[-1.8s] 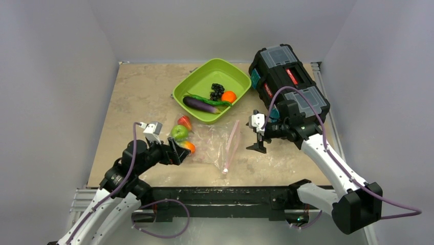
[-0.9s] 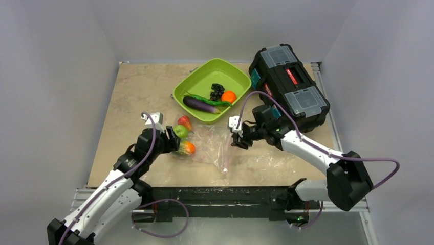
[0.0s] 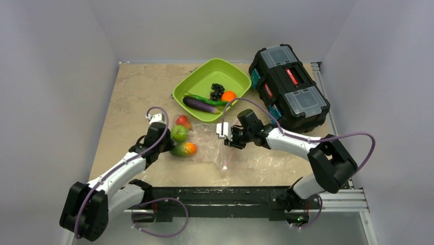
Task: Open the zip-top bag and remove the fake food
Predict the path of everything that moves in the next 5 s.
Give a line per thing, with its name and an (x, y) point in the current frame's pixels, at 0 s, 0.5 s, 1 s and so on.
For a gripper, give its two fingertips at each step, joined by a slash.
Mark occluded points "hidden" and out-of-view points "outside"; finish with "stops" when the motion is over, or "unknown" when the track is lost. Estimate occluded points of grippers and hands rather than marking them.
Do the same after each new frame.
clear zip-top bag: (205, 143) (205, 141) (205, 141) (206, 141) (209, 143) (208, 144) (210, 144) (213, 143) stops
green-orange mango: (184, 150) (189, 150) (190, 151) (194, 151) (205, 150) (205, 151) (207, 150) (212, 147) (216, 146) stops
green apple: (180, 133) (182, 135) (181, 136) (183, 137) (193, 137) (193, 136) (193, 137) hidden hidden (199, 137) hidden
red-orange pear: (183, 122) (183, 124) (183, 125) (184, 125) (191, 125) (191, 126) (192, 128) hidden hidden hidden hidden
robot's left gripper: (172, 142)/(172, 142) (177, 145)/(178, 145) (173, 147)/(173, 147) (177, 153)/(177, 153) (193, 151)/(193, 151) (186, 147)/(188, 146) (195, 152)/(195, 152) (204, 153)/(204, 153) (207, 150)/(207, 150) (204, 148)/(204, 148) (207, 150)/(207, 150)
robot's right gripper: (228, 145)/(228, 141) (224, 146)/(224, 140) (224, 146)/(224, 140) (223, 147)/(223, 140) (221, 153)/(220, 141) (222, 154)/(219, 139) (223, 153)/(222, 139) (224, 154)/(223, 138) (227, 150)/(226, 134) (234, 147)/(233, 131) (232, 150)/(230, 135)

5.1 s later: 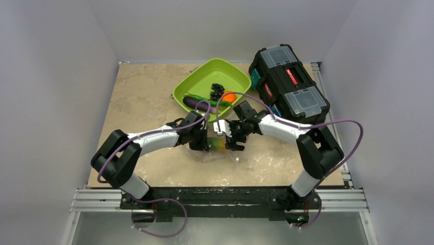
green-orange mango: (218, 144) (220, 143) (221, 144) (225, 145) (229, 144) (231, 142) (233, 139) stops
robot's left gripper: (208, 150)/(208, 150) (219, 151)/(219, 151) (213, 148)/(214, 148) (208, 144)/(210, 144) (220, 142)/(222, 142) (221, 146)/(222, 146) (232, 146)/(232, 146) (223, 146)/(223, 146) (211, 147)/(211, 147) (212, 148)/(218, 151) (214, 150)/(225, 159)
robot's right gripper: (231, 150)/(229, 136) (227, 152)/(227, 138) (232, 148)/(232, 132) (240, 148)/(238, 132) (239, 149)/(237, 133) (243, 147)/(241, 130) (236, 149)/(237, 134) (235, 144)/(236, 134) (236, 146)/(236, 135) (236, 148)/(237, 138) (233, 149)/(234, 140)

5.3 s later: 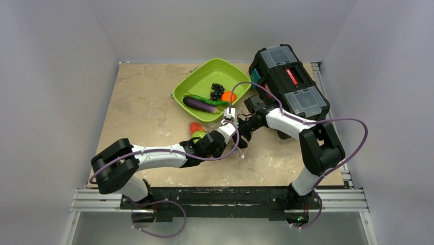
green-orange mango: (237, 137) (239, 135) (242, 137) (245, 139) (250, 141) (255, 137) (250, 122) (242, 105) (234, 93) (230, 88) (225, 84)
green apple: (199, 137) (191, 137) stops
red-orange pear: (197, 129) (189, 128) stops
robot's left gripper: (223, 146)/(224, 147) (215, 151)/(215, 151) (206, 155)/(206, 155) (206, 153)/(210, 156) (198, 143)/(210, 150) (185, 144)/(199, 151) (182, 148)/(196, 155) (181, 149)/(196, 156) stops
robot's right gripper: (232, 148)/(233, 140) (233, 143)/(235, 135) (237, 144)/(239, 135) (246, 146)/(247, 136) (256, 151)/(258, 140) (261, 148)/(264, 137) (255, 132)/(258, 121) (247, 116)/(250, 105) (239, 104)/(242, 94) (233, 99)/(237, 89) (226, 92)/(232, 83)

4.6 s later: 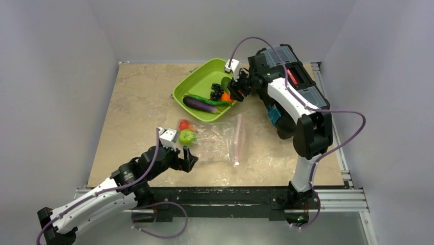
green apple: (187, 137) (187, 137) (187, 137) (187, 137) (187, 137) (188, 137) (188, 136) (188, 136) (195, 137) (210, 142) (215, 144)
red-orange pear: (186, 126) (186, 126) (186, 126) (186, 126) (186, 126) (186, 126) (186, 126) (185, 126) (189, 128) (199, 133) (203, 135)
robot's left gripper: (181, 151)/(197, 158) (179, 152)/(195, 158) (179, 152)/(195, 158) (180, 153)/(196, 158) (173, 145)/(190, 150) (176, 139)/(192, 142) (182, 137)/(186, 137) (180, 135)/(182, 135) (185, 134)/(185, 134) (205, 144)/(205, 144) (205, 144)/(206, 144)
robot's right gripper: (231, 97)/(236, 88) (224, 95)/(232, 83) (227, 93)/(236, 77) (235, 115)/(241, 96) (244, 143)/(245, 124) (243, 143)/(243, 137) (235, 143)/(235, 135) (234, 143)/(234, 134) (234, 143)/(234, 134) (233, 147)/(233, 136) (231, 149)/(230, 135)

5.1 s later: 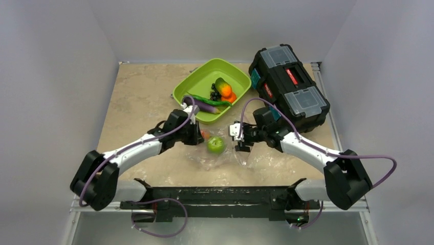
green apple: (216, 145) (217, 146) (224, 148) hidden hidden (237, 143) (238, 144) (240, 144) (240, 143) (241, 141) (245, 136)
red-orange pear: (203, 135) (201, 137) (202, 139) hidden hidden (216, 136) (214, 137) (211, 134) (206, 132) (198, 133) (197, 134)
robot's left gripper: (203, 140)/(204, 140) (207, 143)/(208, 143) (216, 146)/(216, 146) (225, 147)/(225, 147) (231, 146)/(231, 146) (216, 143)/(219, 144) (210, 152)/(218, 160) (216, 159)/(219, 163) (208, 159)/(208, 159) (203, 161)/(203, 161) (201, 162)/(201, 162)
robot's right gripper: (233, 148)/(232, 135) (235, 149)/(234, 138) (233, 153)/(231, 140) (234, 158)/(231, 142) (234, 158)/(231, 143) (233, 155)/(230, 140) (233, 155)/(230, 140) (234, 155)/(231, 140) (235, 154)/(233, 139) (237, 152)/(234, 137) (241, 148)/(239, 132)

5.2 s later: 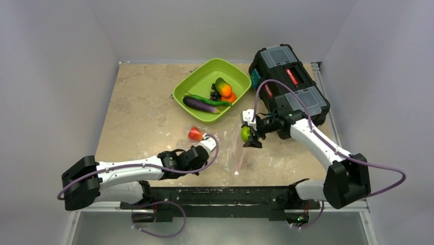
green apple: (248, 134) (248, 121) (245, 100) (241, 89) (234, 85) (224, 86) (215, 86) (209, 90) (205, 102) (207, 113) (207, 113)
robot's left gripper: (200, 163)/(200, 163) (202, 165)/(202, 165) (200, 161)/(206, 165) (198, 157)/(208, 164) (195, 155)/(207, 164) (191, 154)/(204, 162) (185, 152)/(201, 160) (181, 152)/(197, 158) stops
robot's right gripper: (243, 145)/(242, 129) (244, 131)/(243, 115) (239, 110)/(240, 94) (234, 99)/(237, 84) (224, 94)/(228, 80) (215, 94)/(221, 81) (210, 91)/(217, 80) (203, 96)/(211, 85) (199, 99)/(208, 85) (207, 102)/(215, 84) (232, 127)/(237, 108)

